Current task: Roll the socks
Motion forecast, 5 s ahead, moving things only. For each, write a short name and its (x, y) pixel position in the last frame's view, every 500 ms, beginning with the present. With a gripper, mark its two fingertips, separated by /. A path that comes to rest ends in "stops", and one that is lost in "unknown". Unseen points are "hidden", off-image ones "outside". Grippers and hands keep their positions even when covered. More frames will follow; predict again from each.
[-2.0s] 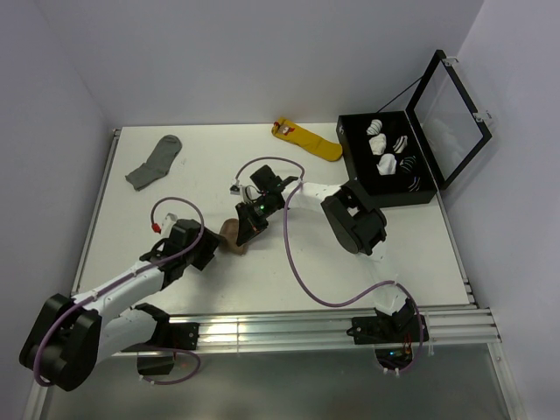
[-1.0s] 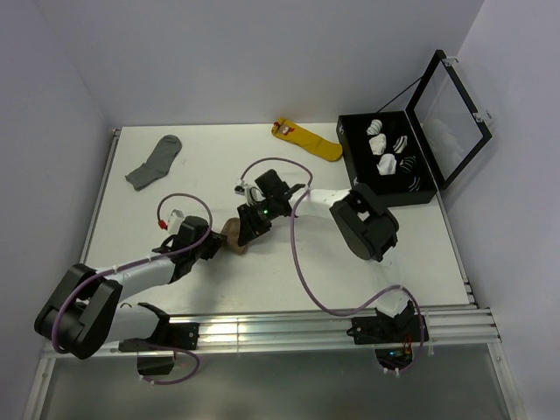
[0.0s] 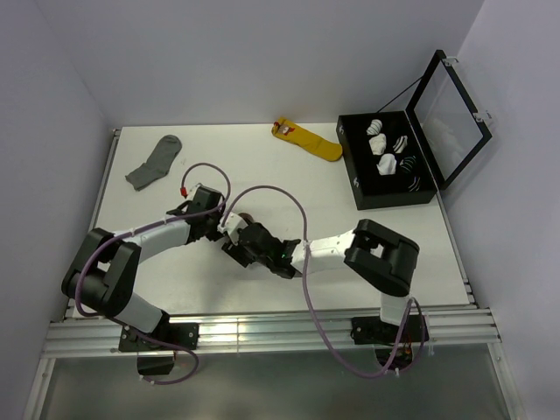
brown sock: (242, 228) (241, 227) (232, 230) (230, 237) (233, 241) (235, 243) (239, 241) (242, 237) stops
robot's left gripper: (227, 233)/(232, 229) (227, 232)/(231, 229) (213, 235)/(227, 224) (204, 241)/(217, 227) (215, 249)/(226, 234) (220, 245)/(224, 239) (227, 239)/(230, 236) (232, 234)/(235, 231) stops
robot's right gripper: (235, 249)/(245, 235) (232, 246)/(242, 232) (233, 238)/(235, 235) (230, 244)/(233, 242) (231, 249)/(234, 249) (232, 250)/(234, 250) (241, 245)/(252, 240) (237, 247)/(250, 230) (236, 259)/(244, 241) (237, 252)/(244, 236) (241, 251)/(249, 235)

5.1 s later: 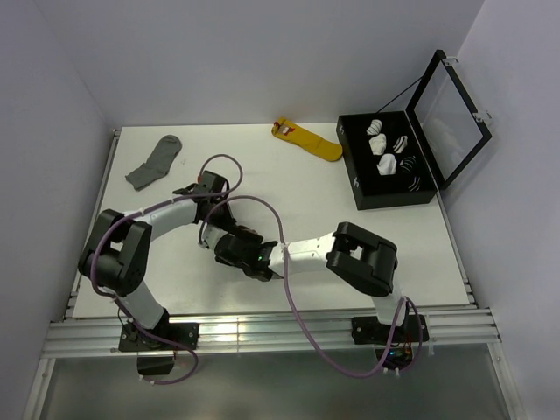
robot's left gripper: (232, 232)/(237, 230) (232, 230)/(236, 228) (216, 233)/(232, 223) (215, 239)/(228, 226) (225, 236)/(236, 222) (228, 231)/(232, 225) stops
robot's right gripper: (242, 252)/(250, 236) (250, 242)/(250, 242) (249, 237)/(249, 237) (248, 236)/(248, 236) (246, 239)/(246, 239) (246, 240)/(246, 240) (250, 244)/(259, 236) (240, 245)/(251, 229) (234, 246)/(245, 230) (233, 252)/(243, 237) (235, 251)/(245, 236)

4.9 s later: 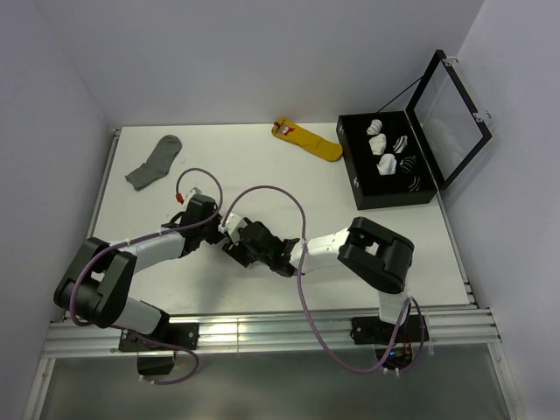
brown sock: hidden hidden hidden (278, 208) (321, 181) hidden hidden (394, 183) stops
robot's left gripper: (230, 231)/(233, 228) (229, 231)/(233, 228) (204, 223)/(218, 208) (136, 200)/(157, 176) (105, 210)/(132, 185) (101, 221)/(126, 195) stops
robot's right gripper: (234, 252)/(245, 236) (238, 242)/(241, 238) (246, 242)/(248, 238) (279, 212)/(283, 209) (356, 177)/(361, 177) (392, 177)/(397, 178) (393, 173)/(398, 175) (396, 184)/(400, 186) (389, 183)/(394, 184) stops

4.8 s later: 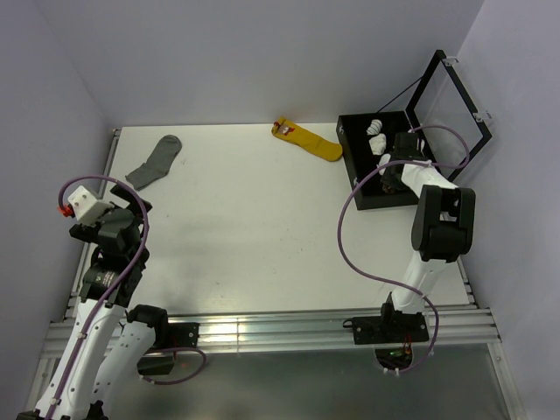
brown sock: (392, 185) (392, 185) (393, 173) (393, 172) (393, 182) stops
robot's left gripper: (102, 218)/(128, 193) (101, 223)/(126, 197) (104, 214)/(128, 188) (107, 209)/(130, 183) (108, 207)/(132, 182) stops
robot's right gripper: (386, 184)/(390, 186) (387, 183)/(392, 185) (391, 167)/(396, 169) (391, 165)/(396, 167) (390, 178)/(395, 180) (391, 186)/(396, 188) (393, 185)/(398, 188) (396, 185)/(400, 188) (395, 186)/(399, 189) (389, 192)/(394, 194) (387, 191)/(397, 194)

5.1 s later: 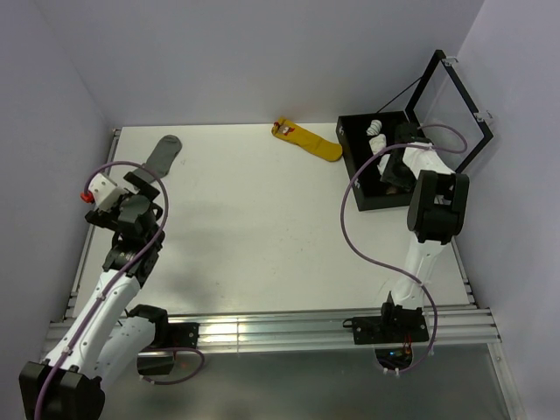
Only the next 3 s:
robot's left gripper: (109, 204)/(134, 180) (107, 204)/(131, 179) (107, 204)/(131, 179) (107, 204)/(132, 179) (119, 201)/(145, 179) (118, 196)/(145, 175) (99, 190)/(129, 168)
robot's right gripper: (386, 189)/(399, 193) (387, 179)/(396, 182) (393, 173)/(394, 173) (393, 183)/(394, 184) (390, 181)/(395, 183) (409, 129)/(429, 142) (416, 146)/(445, 162)

